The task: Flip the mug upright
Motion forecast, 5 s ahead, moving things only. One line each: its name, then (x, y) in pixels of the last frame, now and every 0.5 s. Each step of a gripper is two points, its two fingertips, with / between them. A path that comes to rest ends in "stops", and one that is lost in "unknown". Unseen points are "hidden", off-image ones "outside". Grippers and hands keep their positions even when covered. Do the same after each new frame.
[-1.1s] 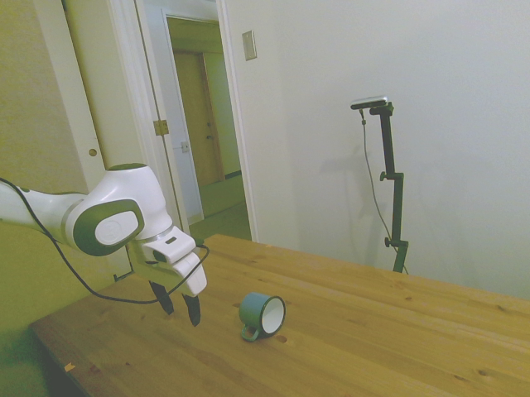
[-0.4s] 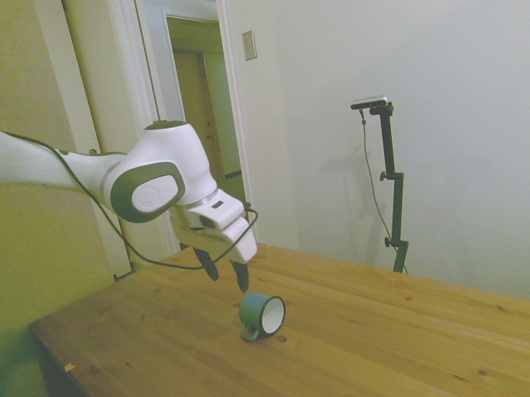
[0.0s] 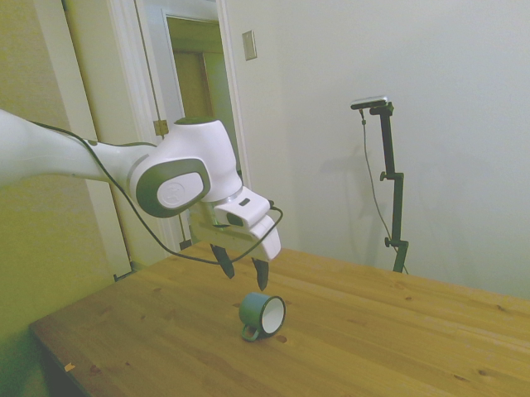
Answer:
green enamel mug: (262, 316) (262, 316) (262, 316) (262, 316) (262, 316) (262, 316) (257, 314) (250, 312) (243, 309) (252, 307) (262, 304)
gripper: (268, 289)/(239, 277) (292, 306)/(262, 288) (288, 313)/(260, 291) (266, 310)/(241, 287) (263, 311)/(240, 285) (259, 307)/(237, 282) (258, 308)/(237, 283) (255, 304)/(240, 286) (250, 299)/(245, 293) (247, 288)/(247, 288) (247, 265)/(247, 265)

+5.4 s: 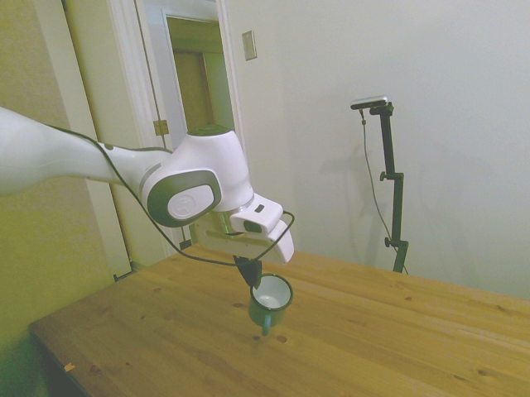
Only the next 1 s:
green enamel mug: (270, 302) (279, 314) (288, 327)
gripper: (257, 284)/(257, 284) (271, 301)/(271, 301) (277, 316)/(277, 316)

